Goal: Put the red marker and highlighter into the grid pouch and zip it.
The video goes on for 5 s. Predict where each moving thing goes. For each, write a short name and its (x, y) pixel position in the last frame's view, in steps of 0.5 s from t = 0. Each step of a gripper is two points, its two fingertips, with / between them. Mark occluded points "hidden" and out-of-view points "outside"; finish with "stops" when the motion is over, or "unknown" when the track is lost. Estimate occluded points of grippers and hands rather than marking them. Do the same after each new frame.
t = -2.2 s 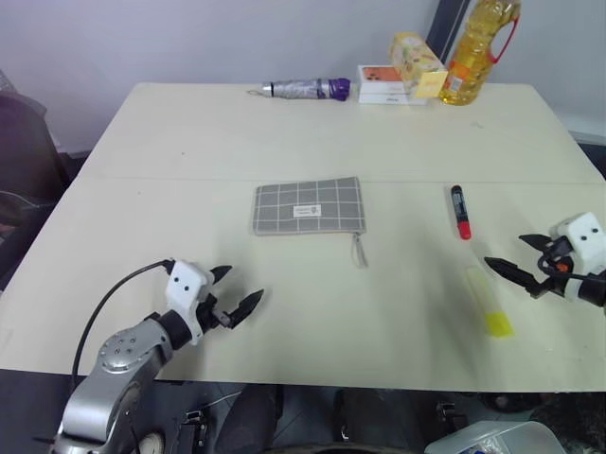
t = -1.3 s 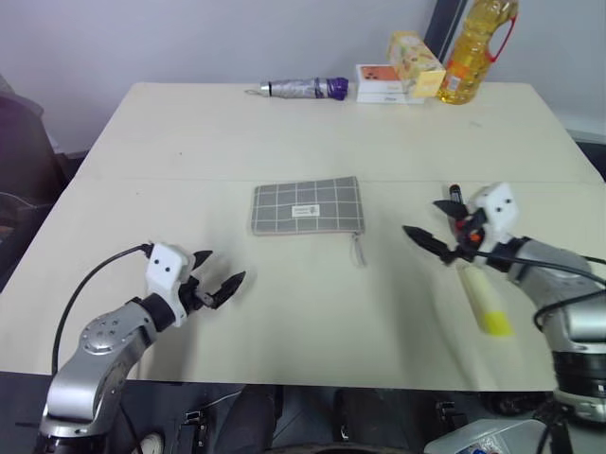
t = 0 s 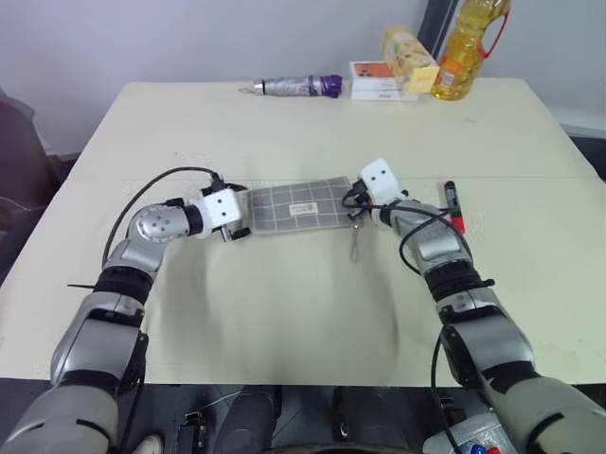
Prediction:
gray grid zipper pouch: (299, 206) (297, 212) (294, 216) (288, 202) (303, 190) (309, 193) (312, 196) (319, 193) (317, 187) (324, 197) (326, 199)
red-capped marker: (454, 207) (448, 205) (445, 204) hidden hidden hidden hidden (452, 206) (454, 207) (453, 206) (432, 202)
yellow highlighter: hidden hidden hidden (472, 289) (474, 290) (474, 290) (474, 290) hidden (483, 297) stops
left gripper: (249, 188)/(256, 228) (263, 201)/(265, 244) (276, 216)/(276, 248) (269, 214)/(272, 225) (281, 204)/(287, 208) (288, 208)/(293, 211) (291, 212)/(297, 215) (294, 211)/(299, 213) (290, 206)/(295, 209) (296, 218)/(300, 222) (299, 220)/(304, 223)
right gripper: (347, 210)/(351, 190) (342, 210)/(346, 191) (337, 211)/(343, 192) (373, 184)/(374, 170) (367, 188)/(392, 168) (360, 180)/(376, 169) (339, 186)/(343, 181) (297, 223)/(301, 218) (332, 205)/(353, 176) (416, 214)/(438, 191) (424, 215)/(439, 198)

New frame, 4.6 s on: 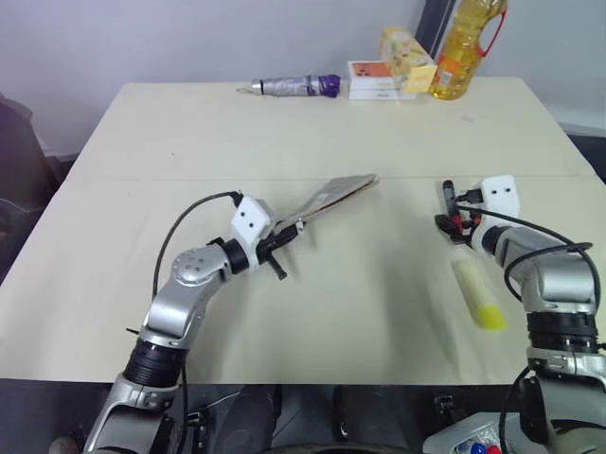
gray grid zipper pouch: (326, 200) (326, 199) (327, 198) (327, 202) (334, 210) (344, 218) (358, 222) (365, 204) stops
red-capped marker: (453, 206) (426, 201) (400, 196) (387, 206) (370, 222) (351, 228) (357, 222) (361, 205) (361, 209) hidden (364, 210)
yellow highlighter: (479, 295) (481, 296) (483, 297) (483, 297) (483, 297) (483, 297) (488, 301) (486, 300) (478, 260) (427, 235) (395, 233)
left gripper: (297, 221)/(302, 225) (300, 220)/(305, 223) (302, 218)/(307, 221) (301, 222)/(306, 226) (306, 234)/(310, 239) (312, 243)/(316, 248) (319, 241)/(324, 247) (334, 222)/(339, 226) stops
right gripper: (435, 219)/(455, 198) (421, 214)/(435, 198) (407, 209)/(415, 198) (399, 219)/(406, 207) (380, 231)/(386, 219) (359, 251)/(372, 218) (400, 235)/(421, 190) (458, 303)/(495, 283) (465, 273)/(489, 257) (426, 253)/(441, 235) (398, 250)/(410, 230)

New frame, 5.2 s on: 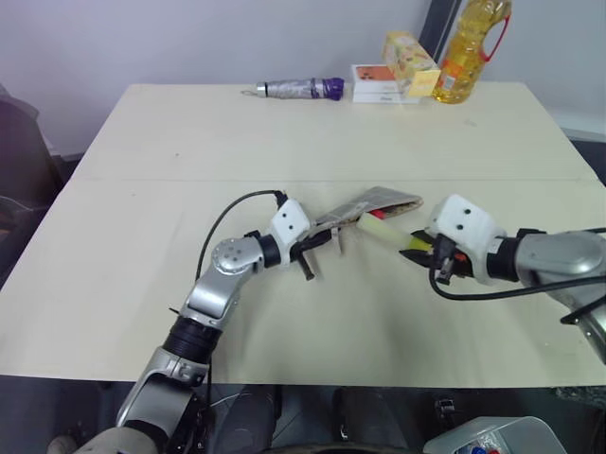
gray grid zipper pouch: (365, 209) (367, 215) (365, 219) (368, 214) (371, 209) (371, 208) (367, 186) (366, 181) (361, 187) (347, 195) (347, 196)
red-capped marker: (364, 210) (374, 216) (378, 220) hidden hidden hidden (390, 161) (389, 161) (383, 168) (368, 180) (368, 183)
yellow highlighter: (395, 236) (391, 237) (375, 239) (378, 225) (382, 210) (382, 207) (380, 173) (379, 166) (372, 173) (355, 187) (356, 189)
left gripper: (335, 227)/(340, 231) (336, 235)/(339, 240) (336, 242)/(339, 248) (339, 233)/(343, 237) (342, 223)/(347, 227) (344, 219)/(348, 223) (341, 196)/(346, 200) (340, 192)/(345, 196) (335, 196)/(340, 200) (321, 203)/(327, 207) (322, 208)/(328, 212)
right gripper: (398, 252)/(410, 233) (398, 252)/(410, 232) (389, 253)/(401, 233) (396, 230)/(405, 216) (404, 208)/(410, 199) (395, 209)/(400, 203) (357, 222)/(367, 206) (339, 218)/(356, 199) (372, 195)/(376, 190) (457, 164)/(459, 158) (429, 174)/(432, 169)

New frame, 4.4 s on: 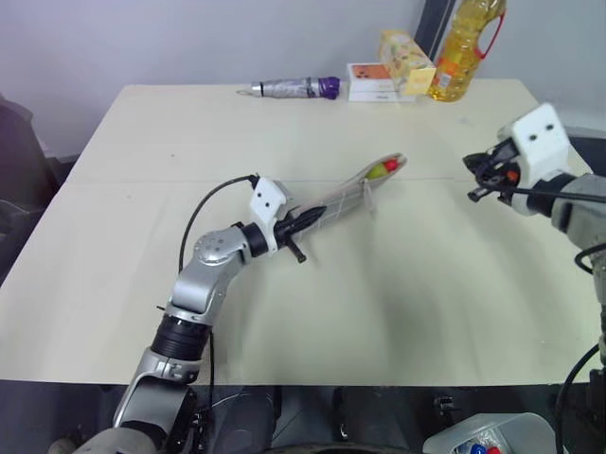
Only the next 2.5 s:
gray grid zipper pouch: (347, 195) (347, 196) (347, 196) (348, 200) (341, 207) (325, 227)
left gripper: (321, 202)/(327, 206) (322, 207)/(327, 211) (322, 212)/(328, 216) (324, 218)/(329, 222) (318, 227)/(323, 233) (299, 233)/(314, 257)
right gripper: (463, 162)/(465, 156) (435, 172)/(438, 167) (407, 181)/(410, 177) (403, 182)/(406, 178) (414, 178)/(417, 174) (393, 219)/(419, 191)

